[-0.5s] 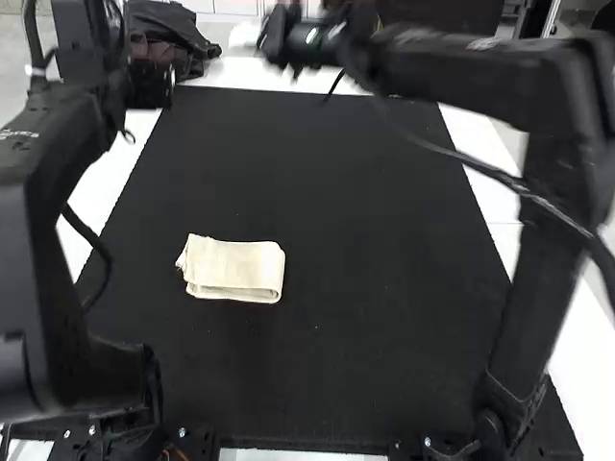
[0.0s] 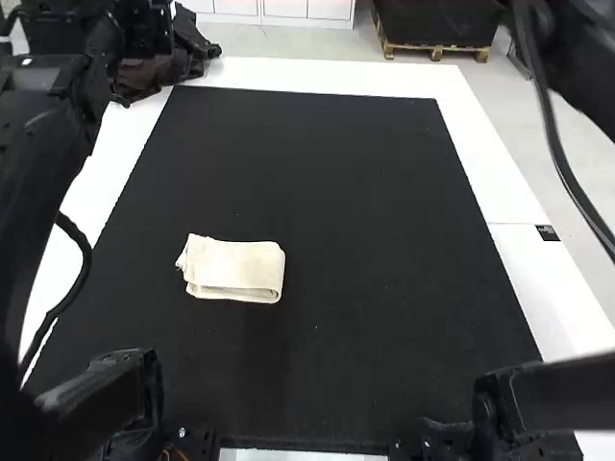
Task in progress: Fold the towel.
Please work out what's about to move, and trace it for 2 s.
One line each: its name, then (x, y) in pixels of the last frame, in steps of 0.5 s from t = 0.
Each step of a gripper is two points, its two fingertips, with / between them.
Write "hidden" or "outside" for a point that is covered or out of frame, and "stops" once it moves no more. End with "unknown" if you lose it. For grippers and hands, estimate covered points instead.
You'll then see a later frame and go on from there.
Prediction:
robot's left gripper: outside outside outside (67, 58)/(143, 62) (112, 162)/(168, 156)
robot's right gripper: outside outside outside (517, 91)/(587, 97) (484, 192)/(538, 204)

